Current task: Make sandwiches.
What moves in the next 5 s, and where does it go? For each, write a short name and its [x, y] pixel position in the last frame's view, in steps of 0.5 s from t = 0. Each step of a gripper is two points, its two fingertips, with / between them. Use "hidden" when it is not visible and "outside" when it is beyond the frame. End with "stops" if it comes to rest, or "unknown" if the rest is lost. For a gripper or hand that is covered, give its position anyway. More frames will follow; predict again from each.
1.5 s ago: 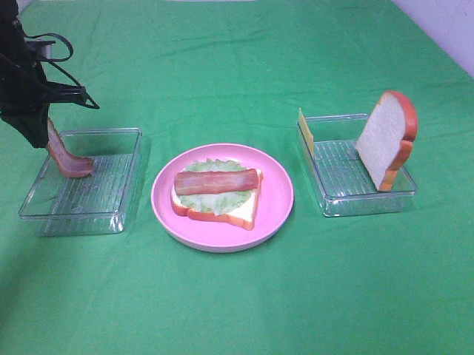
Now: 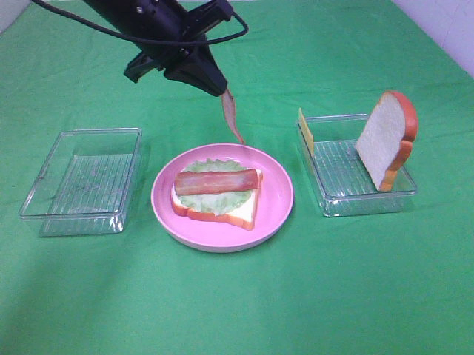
bacon strip: [230, 116] [219, 142] [209, 168] [201, 189] stops
left gripper: [219, 95]/[225, 90] [207, 116]/[222, 111] [194, 136]/[218, 132] [181, 155]/[217, 151] [140, 105]/[185, 107] [79, 29]/[134, 31] outside outside outside outside outside

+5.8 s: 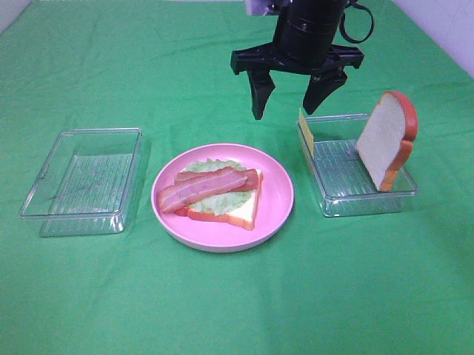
yellow cheese slice: [306, 135] [306, 135] [306, 135] [303, 134] [270, 111] [248, 111] [237, 138] [226, 164] [227, 181] stops
right gripper: [258, 119]/[308, 114] [283, 121]/[324, 120] [286, 140]/[315, 138] [299, 138]/[304, 136] [271, 106]/[276, 105] [253, 101]/[259, 100] [246, 127]/[255, 126] [238, 153]/[251, 151] [227, 164]/[270, 157] [260, 135]/[316, 119] [323, 83]/[384, 74]

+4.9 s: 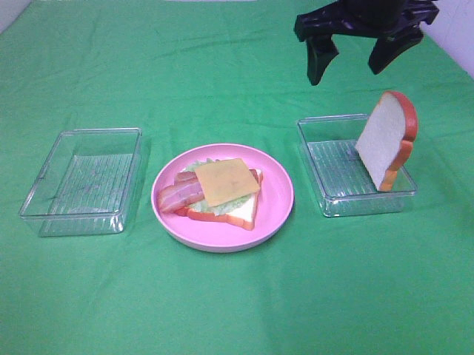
white bread slice: [387, 141] [387, 141] [387, 141] [382, 141] [352, 127] [309, 107] [257, 120] [215, 141] [208, 159] [214, 168] [221, 176]
right gripper: [314, 84]/[375, 73] [379, 78]/[445, 76] [367, 111]/[426, 112] [380, 122]/[410, 120] [363, 108]/[382, 108] [329, 83]/[348, 89] [285, 98]/[301, 112] [243, 123]/[257, 139] [232, 144]/[246, 159] [244, 153]/[274, 171] [260, 160]/[309, 182]

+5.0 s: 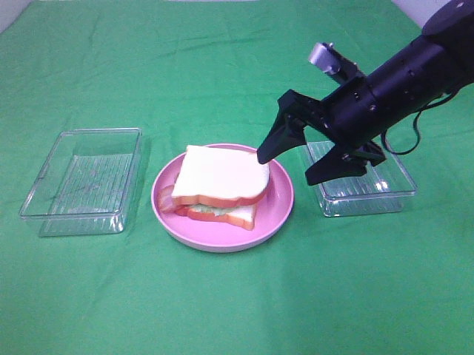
right gripper: [260, 160]/[309, 182] [344, 121]/[407, 129] outside outside outside outside outside outside outside outside outside

